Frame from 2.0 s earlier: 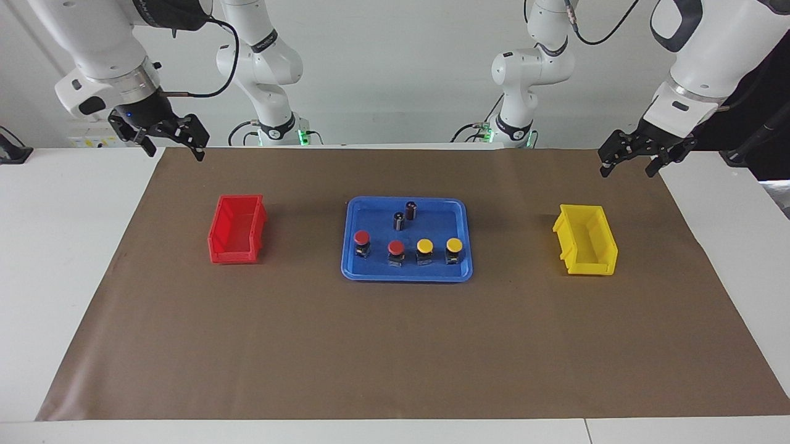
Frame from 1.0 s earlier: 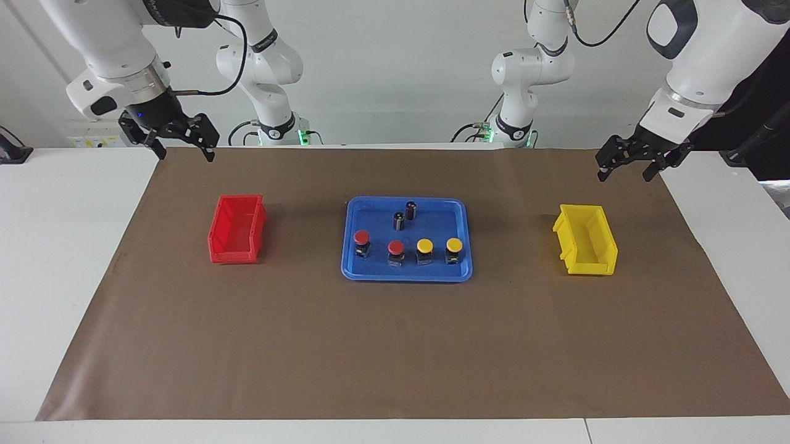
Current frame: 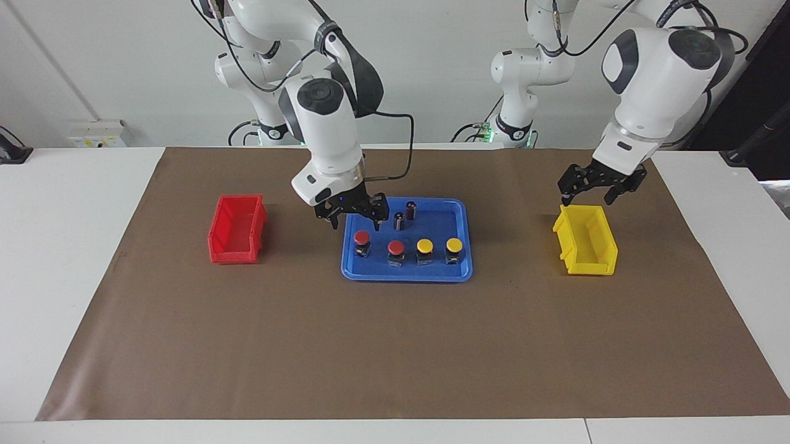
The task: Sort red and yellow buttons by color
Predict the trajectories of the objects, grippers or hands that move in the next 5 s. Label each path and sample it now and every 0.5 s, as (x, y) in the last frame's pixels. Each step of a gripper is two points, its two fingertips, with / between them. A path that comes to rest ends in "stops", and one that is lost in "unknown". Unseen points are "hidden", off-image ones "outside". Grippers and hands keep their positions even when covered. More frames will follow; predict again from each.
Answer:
red push button: (362, 243) (362, 243) (362, 243) (363, 243) (364, 243) (364, 244) (344, 232) (268, 223) (230, 216) (234, 216) (236, 218)
yellow push button: (453, 250) (453, 250) (453, 250) (453, 250) (453, 250) (453, 250) (453, 250) (456, 252) (502, 222) (590, 216) (593, 223)
robot's left gripper: (569, 203)/(609, 201) (522, 218)/(559, 215) (484, 223)/(520, 220) (460, 233)/(495, 230) (447, 242)/(481, 239) (443, 246)/(471, 242) (445, 251)/(465, 248) (450, 252)/(464, 249) (497, 221)/(512, 217) (593, 212)/(609, 210) (592, 219)/(607, 218)
robot's right gripper: (337, 227)/(375, 229) (344, 240)/(375, 242) (348, 243)/(373, 244) (356, 240)/(379, 241) (357, 241)/(377, 241) (358, 242)/(373, 242) (338, 230)/(355, 229) (258, 219)/(276, 217) (223, 214)/(238, 210) (228, 214)/(243, 210) (229, 218)/(243, 214)

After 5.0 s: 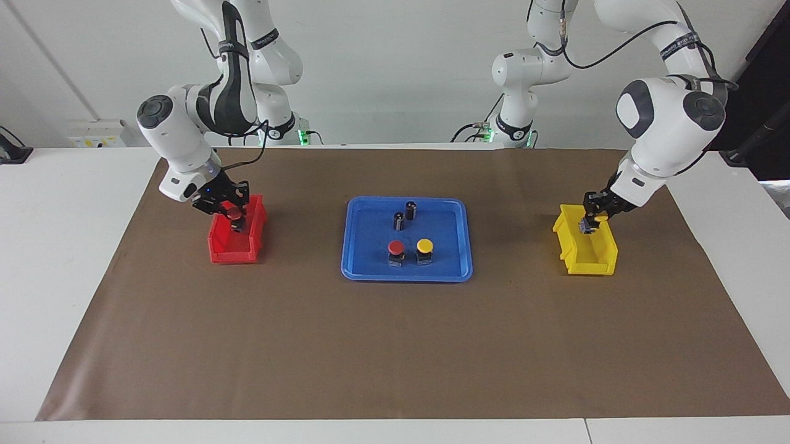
robot's left gripper: (592, 219)/(606, 218) (593, 221)/(607, 220) (585, 226)/(599, 225) (582, 226)/(595, 225) (581, 226)/(594, 225) (579, 226)/(597, 225) (590, 223)/(611, 221) (582, 204)/(618, 202) (521, 205)/(555, 200) (500, 215)/(534, 209) (500, 215)/(534, 210)
robot's right gripper: (229, 218)/(244, 214) (231, 217)/(245, 213) (229, 217)/(248, 212) (227, 218)/(249, 211) (223, 217)/(245, 210) (265, 213)/(290, 208) (353, 222)/(380, 220) (384, 249)/(409, 249) stops

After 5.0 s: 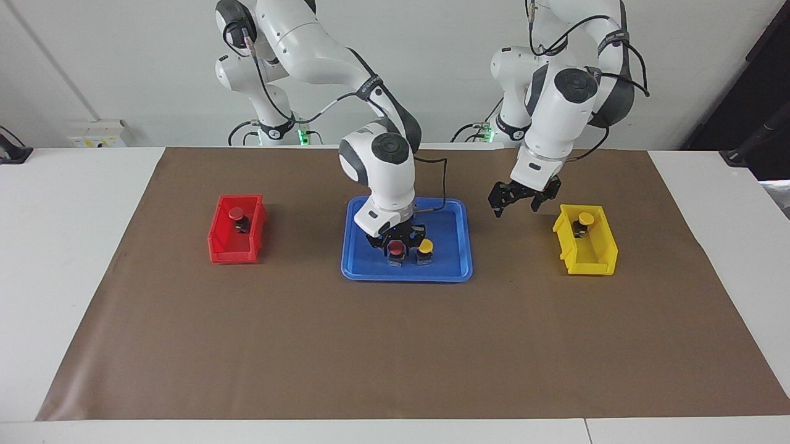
red push button: (396, 253) (395, 253) (364, 243) (276, 226) (231, 230) (228, 232) (232, 234) (236, 236) (239, 236) stops
yellow push button: (425, 252) (425, 252) (425, 252) (425, 252) (425, 252) (425, 252) (425, 252) (439, 250) (493, 246) (570, 241) (603, 247)
robot's left gripper: (500, 215)/(534, 210) (499, 217)/(533, 212) (485, 224)/(519, 219) (431, 245)/(465, 239) (413, 252)/(446, 245) (415, 252)/(441, 246) (416, 254)/(436, 249) (427, 256)/(441, 253) (488, 230)/(503, 225) (575, 237)/(591, 234) (610, 246)/(626, 243)
robot's right gripper: (387, 254)/(407, 254) (388, 255)/(403, 255) (360, 248)/(377, 247) (258, 218)/(276, 216) (225, 233)/(242, 230) (219, 234)/(235, 231) (223, 235)/(239, 233) (227, 237)/(243, 234) (224, 239)/(247, 234) (222, 239)/(246, 234) (219, 235)/(243, 229)

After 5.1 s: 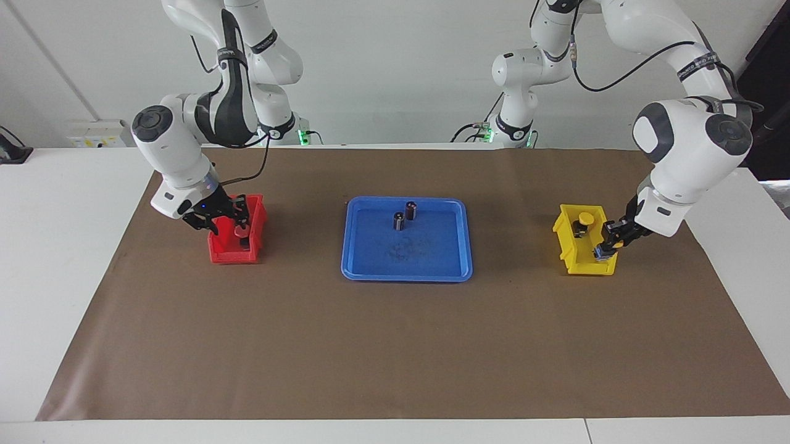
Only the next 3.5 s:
yellow push button: (607, 249) (599, 250) (592, 250) stops
robot's left gripper: (610, 247)/(625, 244) (600, 248)/(614, 246) (592, 247)/(606, 245) (590, 248)/(604, 245) (589, 249)/(612, 245) (607, 233)/(642, 228) (611, 201)/(650, 198) (607, 187)/(648, 185)
robot's right gripper: (217, 233)/(242, 227) (197, 215)/(237, 206) (173, 176)/(217, 170) (155, 168)/(200, 165) (144, 164)/(191, 163) stops

